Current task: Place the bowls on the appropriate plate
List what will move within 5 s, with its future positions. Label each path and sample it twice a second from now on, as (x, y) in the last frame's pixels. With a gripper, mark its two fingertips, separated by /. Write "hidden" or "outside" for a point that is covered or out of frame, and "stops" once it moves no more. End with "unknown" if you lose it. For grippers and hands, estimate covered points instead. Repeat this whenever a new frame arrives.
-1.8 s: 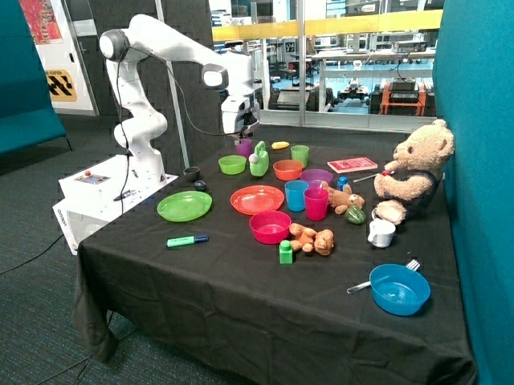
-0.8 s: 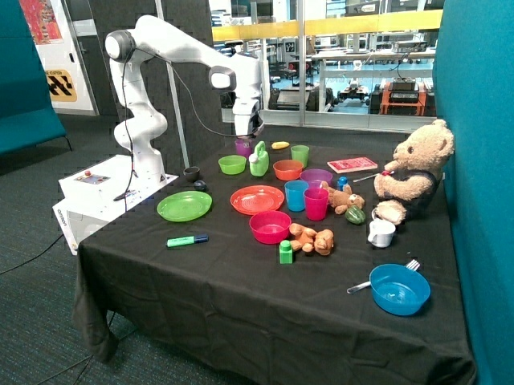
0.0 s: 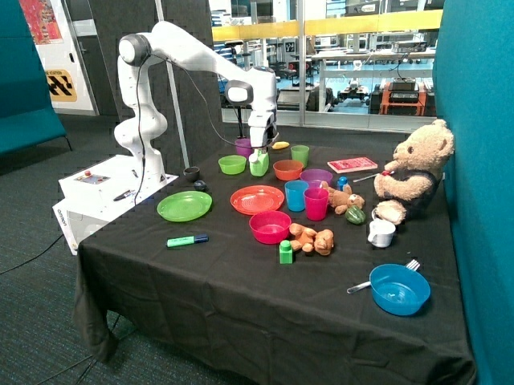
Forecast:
orange bowl: (288, 170) (288, 170) (288, 170) (288, 170) (288, 170) (288, 170) (288, 170) (283, 170) (282, 168) (281, 164) (273, 165)
gripper: (266, 153)/(267, 152) (271, 160)/(272, 159) (275, 165)/(277, 162) (276, 169)/(281, 163) (278, 175)/(284, 169) (279, 178)/(285, 172) (279, 178)/(282, 175) (280, 177)/(280, 176) (280, 175)/(280, 175) (278, 169)/(278, 168) (273, 165)/(273, 165)

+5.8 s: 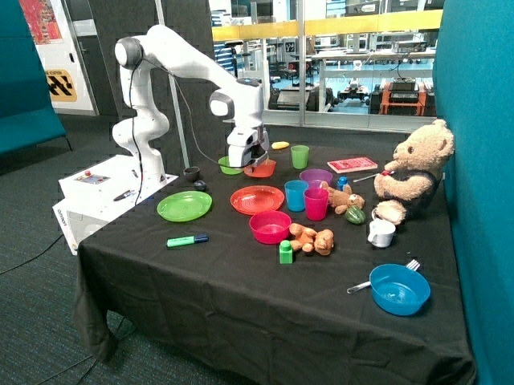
orange bowl: (260, 168) (255, 175) (254, 183) (254, 189) (255, 191) stops
gripper: (252, 172)/(252, 172) (245, 179)/(246, 179) (244, 187)/(244, 187) (243, 194)/(244, 193) (245, 196)/(245, 196) (244, 197)/(245, 197) (241, 197)/(243, 195) (237, 198)/(246, 190) (235, 188)/(242, 180) (230, 179)/(236, 171) (224, 171)/(229, 165)

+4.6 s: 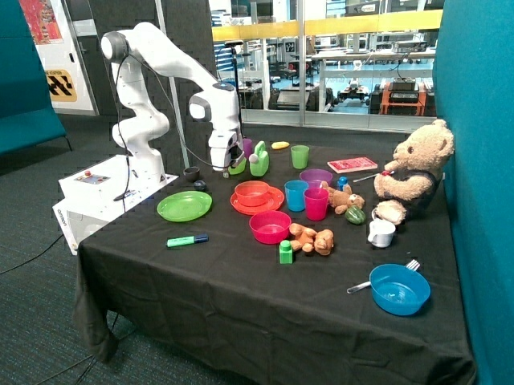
gripper: (228, 176)/(233, 170) (223, 168)/(227, 163) (226, 164)/(229, 158) (230, 160)/(231, 155) (227, 161)/(227, 156) (228, 162)/(227, 157) (228, 168)/(228, 163) (230, 170)/(230, 165) (231, 172)/(231, 167) stops

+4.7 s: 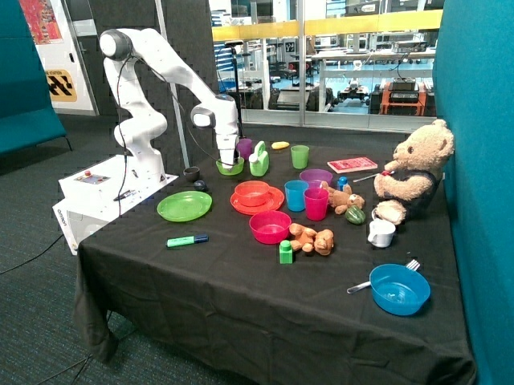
green bowl: (230, 165) (230, 165) (233, 162) (229, 166) (224, 169) (220, 175) (216, 181) (213, 185) (210, 186) (208, 184) (204, 183)
gripper: (231, 171)/(231, 171) (231, 170)/(231, 169) (232, 165)/(232, 165) (226, 166)/(226, 166) (217, 171)/(217, 171) (214, 178)/(214, 177) (206, 184)/(207, 184) (200, 190)/(201, 190) (195, 193)/(196, 193) (197, 187)/(197, 187) (193, 185)/(194, 185)

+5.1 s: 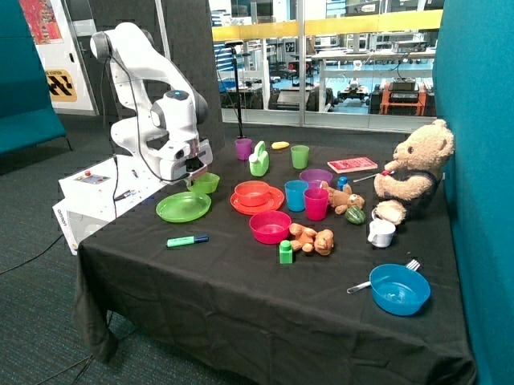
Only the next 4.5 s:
green bowl: (203, 183) (195, 187) (190, 191) (188, 195) (186, 198) stops
gripper: (192, 185)/(192, 185) (181, 188)/(182, 188) (175, 195)/(175, 195) (173, 202)/(173, 202) (173, 204)/(174, 203) (173, 205)/(177, 202) (172, 206)/(182, 200) (177, 200)/(188, 193) (182, 193)/(191, 186) (185, 190)/(193, 183)

